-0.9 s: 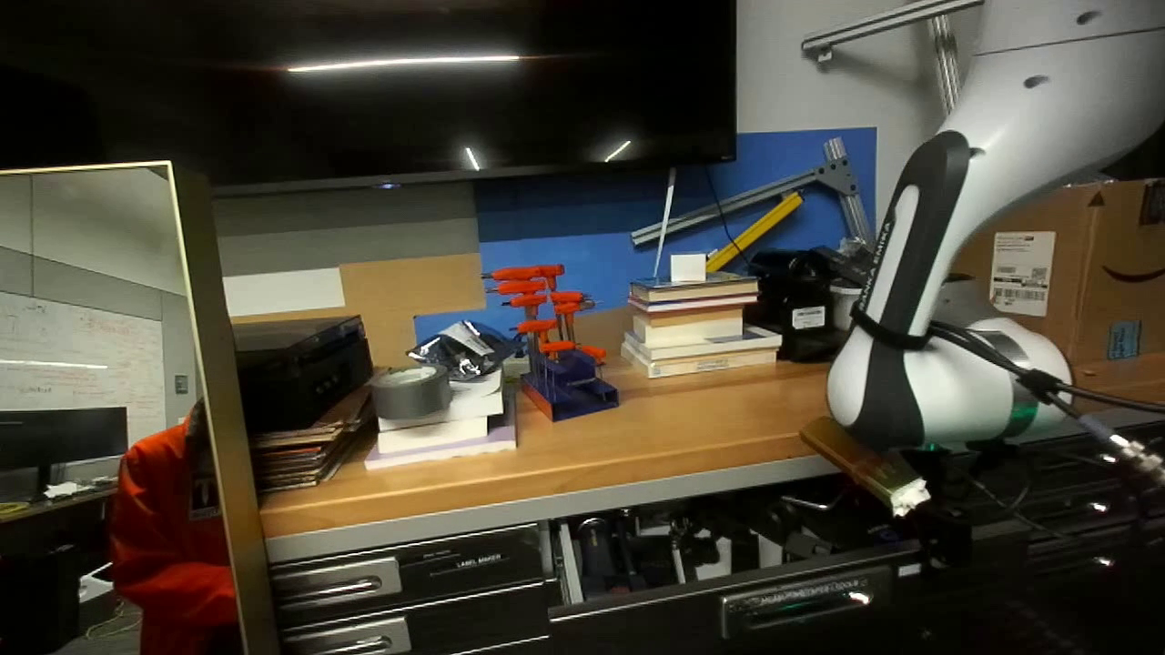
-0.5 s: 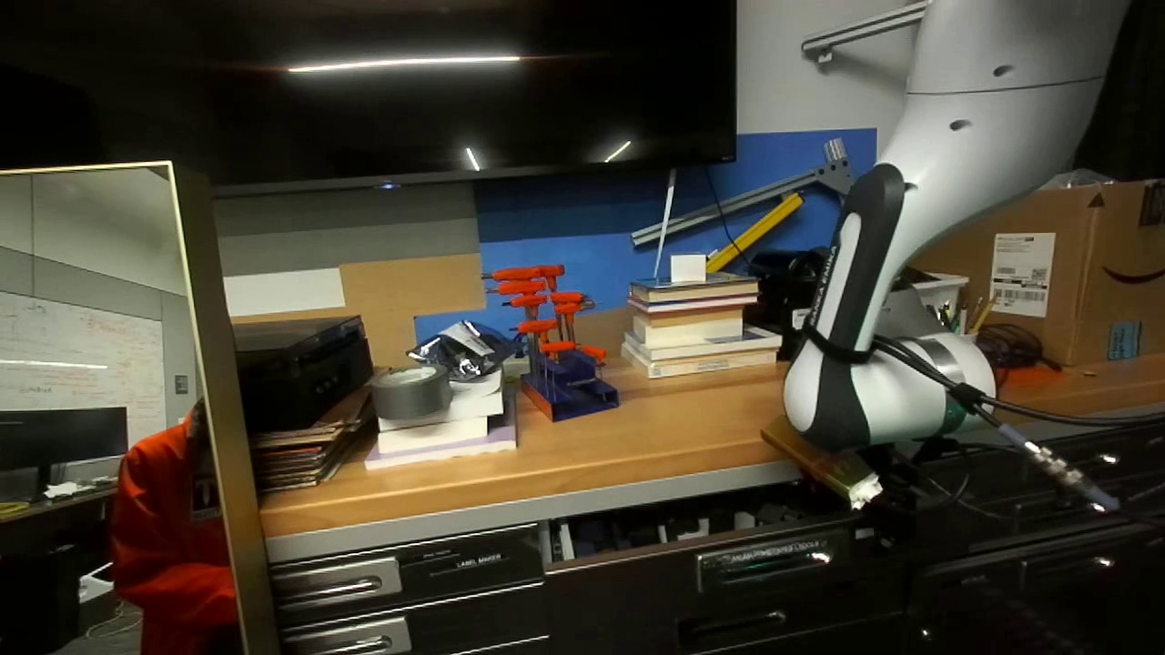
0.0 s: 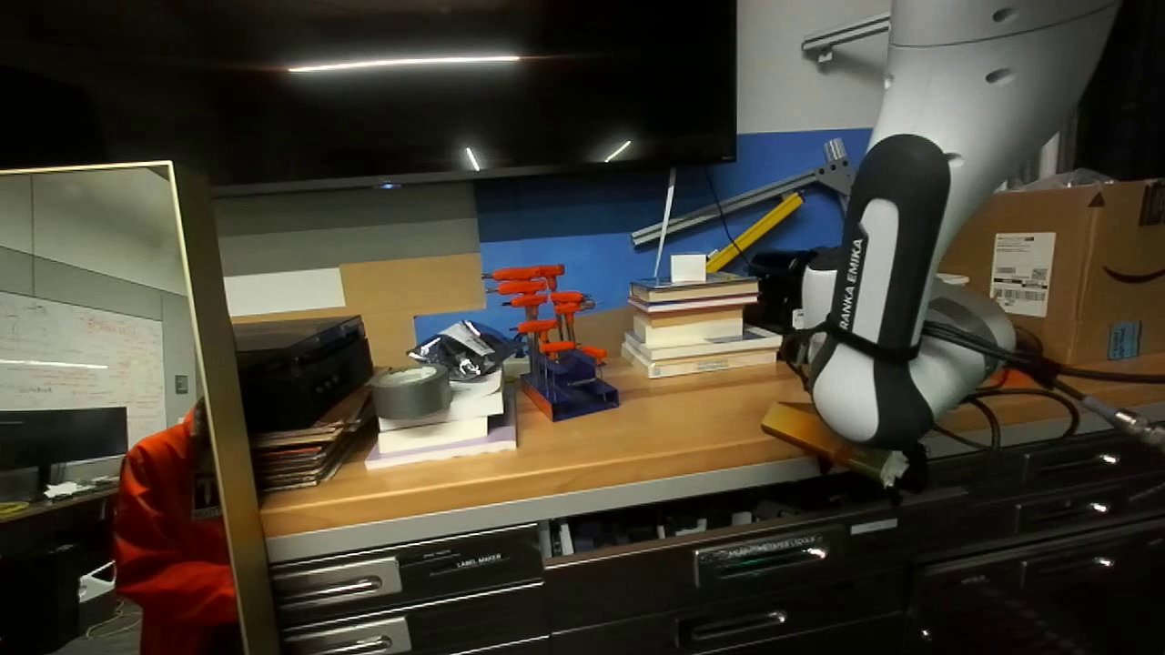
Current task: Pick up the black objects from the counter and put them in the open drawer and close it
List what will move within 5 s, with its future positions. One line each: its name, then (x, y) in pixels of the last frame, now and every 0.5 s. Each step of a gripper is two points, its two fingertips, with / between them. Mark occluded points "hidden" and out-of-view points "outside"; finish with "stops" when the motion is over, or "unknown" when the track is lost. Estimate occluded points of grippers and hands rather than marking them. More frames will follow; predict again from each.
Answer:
black metal drawer: (726, 546) (726, 546) (726, 546) (726, 546) (726, 546) (726, 546) (726, 532) (726, 522) stops
gripper: (892, 501)/(826, 472) (954, 479)/(875, 468) (1054, 491)/(960, 498) (1108, 557)/(997, 564) (1051, 620)/(941, 608) (958, 639)/(871, 613) (891, 610)/(823, 578) (848, 599)/(790, 563) (902, 604)/(831, 579) (1027, 575)/(929, 577) (1059, 438)/(954, 474)

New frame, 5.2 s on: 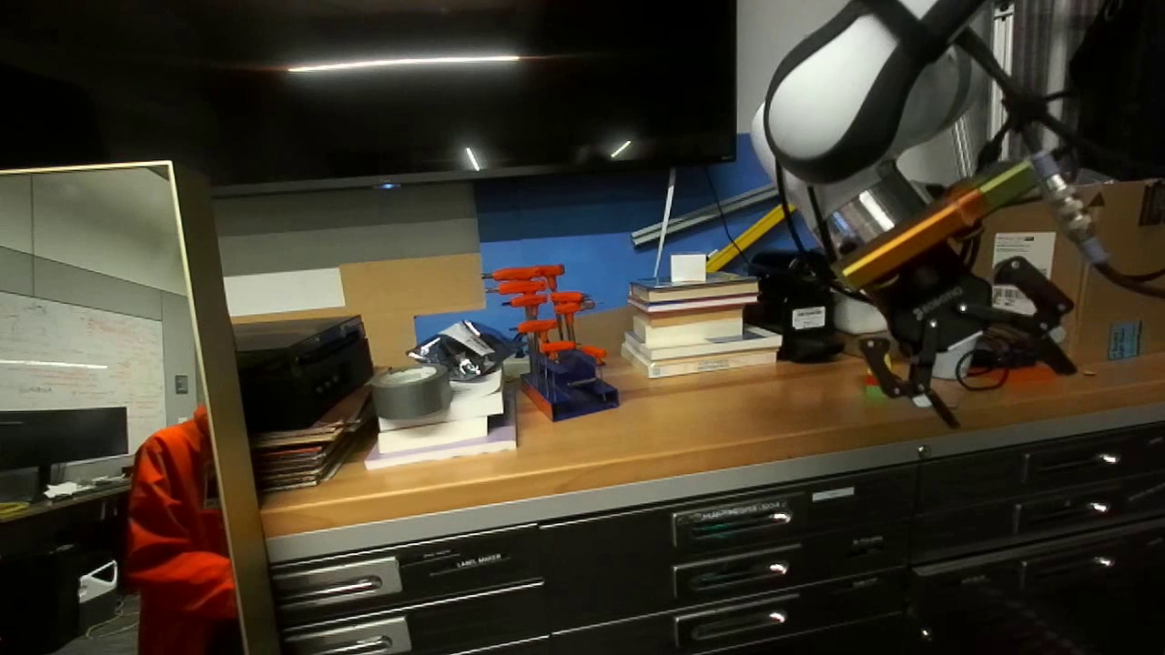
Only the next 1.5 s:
gripper: (1062, 374)/(958, 424) (1046, 266)/(950, 314) (1011, 269)/(935, 303) (975, 306)/(911, 323)

